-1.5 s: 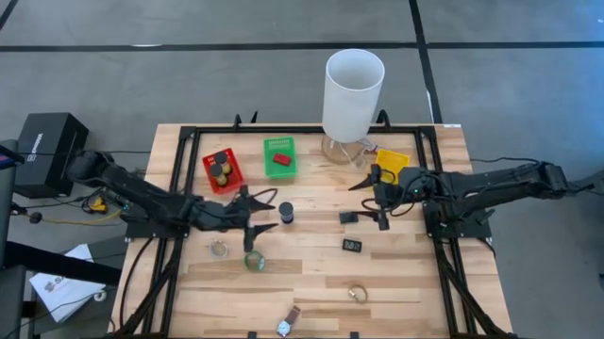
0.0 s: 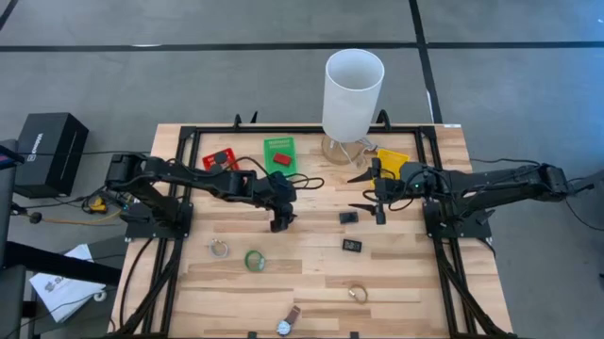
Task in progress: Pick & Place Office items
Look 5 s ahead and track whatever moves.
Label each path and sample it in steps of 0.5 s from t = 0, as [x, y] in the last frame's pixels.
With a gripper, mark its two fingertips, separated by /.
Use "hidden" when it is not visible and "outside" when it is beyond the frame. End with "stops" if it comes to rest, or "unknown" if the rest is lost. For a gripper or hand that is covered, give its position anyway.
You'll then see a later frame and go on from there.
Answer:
small bottle with black cap: hidden [286, 212] [286, 212] [274, 201] [259, 188] hidden hidden hidden hidden hidden hidden
robot's left gripper: [293, 198]/[295, 215] [286, 201]/[288, 218] [287, 203]/[289, 216] [286, 201]/[288, 214] [257, 178]/[262, 190] [236, 159]/[243, 170] [228, 163]/[236, 171] [223, 169]/[232, 178] [222, 168]/[233, 179] [226, 157]/[238, 170] [251, 174]/[259, 190]

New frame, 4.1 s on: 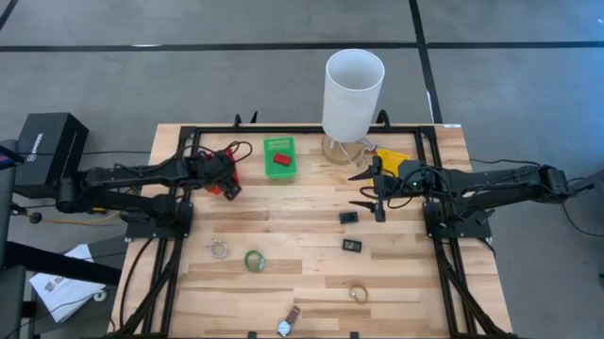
small dark gray box: [348, 218] [348, 218] [348, 218] [348, 218] [348, 218] [348, 218] [345, 215] [329, 201] [308, 185] [288, 168] [279, 163]
robot's left gripper: [222, 167]/[234, 179] [228, 156]/[240, 169] [256, 179]/[263, 196] [264, 192]/[269, 210] stops
robot's right gripper: [349, 201]/[348, 180] [349, 201]/[348, 180] [348, 201]/[348, 181] [344, 205]/[344, 185] [347, 222]/[345, 204] [350, 226]/[349, 210] [347, 221]/[346, 211] [321, 202]/[322, 193] [284, 167]/[286, 159] [276, 163]/[280, 155] [276, 166]/[281, 156]

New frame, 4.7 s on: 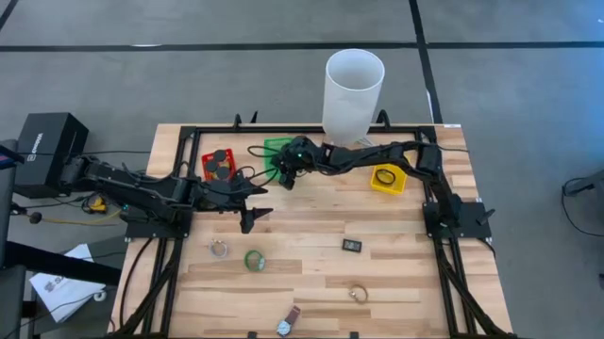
robot's left gripper: [268, 192]/[273, 209] [269, 192]/[273, 209] [269, 191]/[274, 208] [270, 191]/[274, 208] [271, 190]/[276, 207] [273, 188]/[277, 206] [273, 188]/[278, 205] [292, 221]/[294, 237] [298, 224]/[300, 240] [311, 212]/[313, 231] [312, 214]/[312, 232]
robot's right gripper: [276, 164]/[280, 156] [276, 167]/[281, 156] [291, 183]/[295, 172] [332, 227]/[333, 213] [352, 253]/[352, 239] [355, 252]/[356, 239] [354, 247]/[355, 237] [354, 247]/[354, 237] [338, 245]/[338, 236] [322, 229]/[323, 219] [318, 223]/[318, 214]

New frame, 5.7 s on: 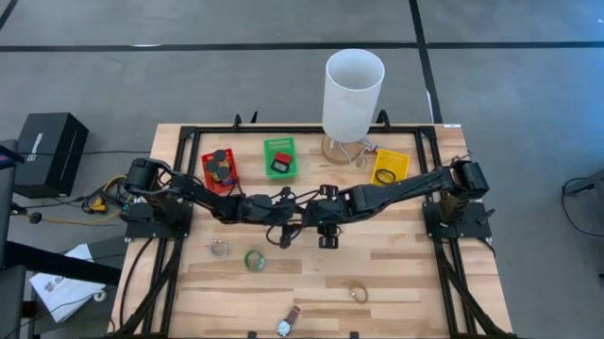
small black labeled box: hidden hidden [307, 217] [295, 181] [283, 166] stops
robot's left gripper: [312, 215]/[312, 226] [311, 216]/[312, 225] [310, 216]/[310, 225] [295, 181]/[299, 190] [275, 158]/[280, 165] [272, 160]/[277, 167] [273, 152]/[281, 162] [280, 164]/[286, 174] [284, 168]/[289, 178] stops
robot's right gripper: [316, 223]/[316, 214] [317, 225]/[317, 213] [321, 225]/[322, 210] [357, 209]/[359, 194] [351, 204]/[356, 190] [342, 201]/[347, 187] [343, 224]/[344, 209] [358, 275]/[359, 260] [356, 290]/[357, 274] [356, 290]/[357, 276] [357, 282]/[357, 279]

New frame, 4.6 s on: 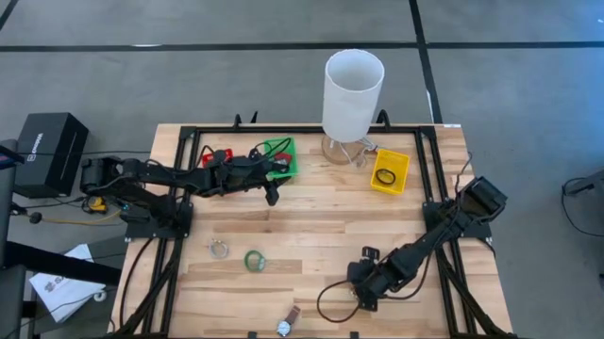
gold wristwatch: [358, 294] [358, 294] [358, 293] [361, 284] [371, 268] hidden hidden hidden hidden hidden hidden
robot's right gripper: [357, 289]/[358, 277] [357, 281]/[357, 278] [357, 280]/[357, 280] [358, 279]/[358, 278] [367, 262]/[367, 261] [384, 220]/[384, 220] [387, 180]/[388, 180] [397, 166]/[397, 166] [400, 164]/[401, 164] [391, 177]/[393, 175] [389, 178]/[395, 174]

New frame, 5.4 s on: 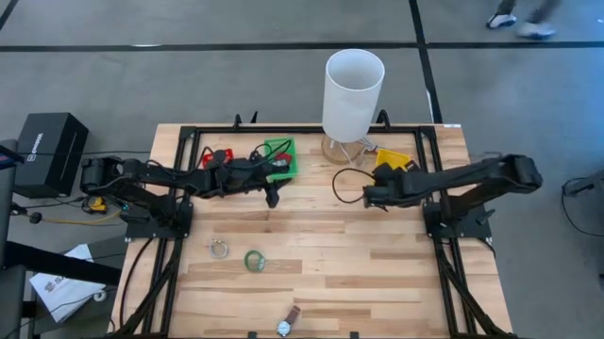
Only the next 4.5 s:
silver wristwatch: [219, 249] [219, 249] [219, 249] hidden hidden hidden hidden [238, 228] [247, 212] [251, 205]
robot's left gripper: [286, 170]/[291, 179] [290, 185]/[293, 195] [285, 235]/[284, 247] [242, 243]/[245, 254] [223, 253]/[227, 263] [218, 248]/[222, 257] [227, 251]/[227, 251] [246, 230]/[246, 231] [251, 211]/[251, 212] [258, 206]/[258, 206]
robot's right gripper: [383, 176]/[390, 172] [374, 189]/[379, 182] [366, 209]/[366, 200] [365, 208]/[366, 199] [363, 209]/[363, 200] [360, 210]/[361, 201] [358, 204]/[360, 195] [358, 195]/[360, 187] stops

